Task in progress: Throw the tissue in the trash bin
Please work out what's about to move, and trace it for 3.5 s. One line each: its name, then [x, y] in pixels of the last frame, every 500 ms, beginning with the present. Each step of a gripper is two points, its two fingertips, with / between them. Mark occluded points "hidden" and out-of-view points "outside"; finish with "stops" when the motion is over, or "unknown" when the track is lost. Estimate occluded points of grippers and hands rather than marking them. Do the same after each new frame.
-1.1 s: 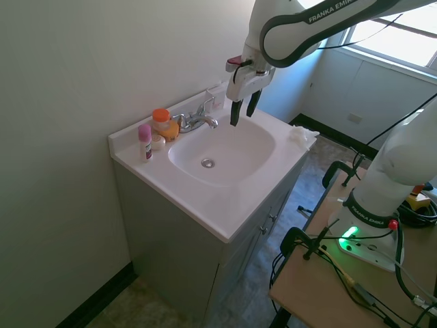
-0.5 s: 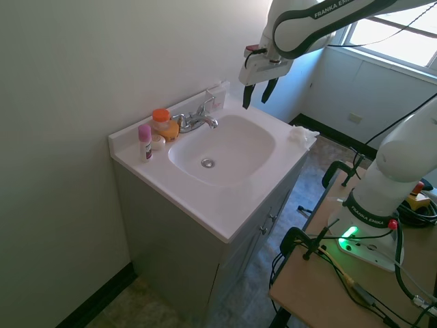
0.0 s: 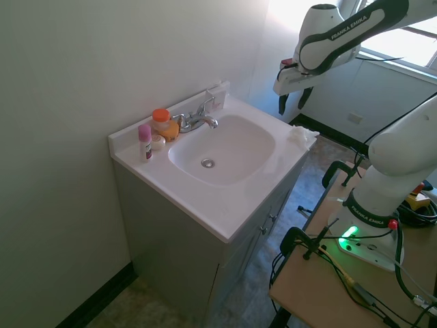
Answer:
crumpled white tissue: [302, 136] [302, 136] [301, 137] [298, 135] [297, 126] [296, 106] [287, 108] [280, 109]
gripper: [299, 105]/[282, 111] [311, 123]/[294, 128] [307, 131]/[290, 135] [301, 132]/[289, 134] [296, 129]/[291, 130] [297, 95]/[297, 95] [285, 96]/[285, 96] [277, 107]/[277, 107]

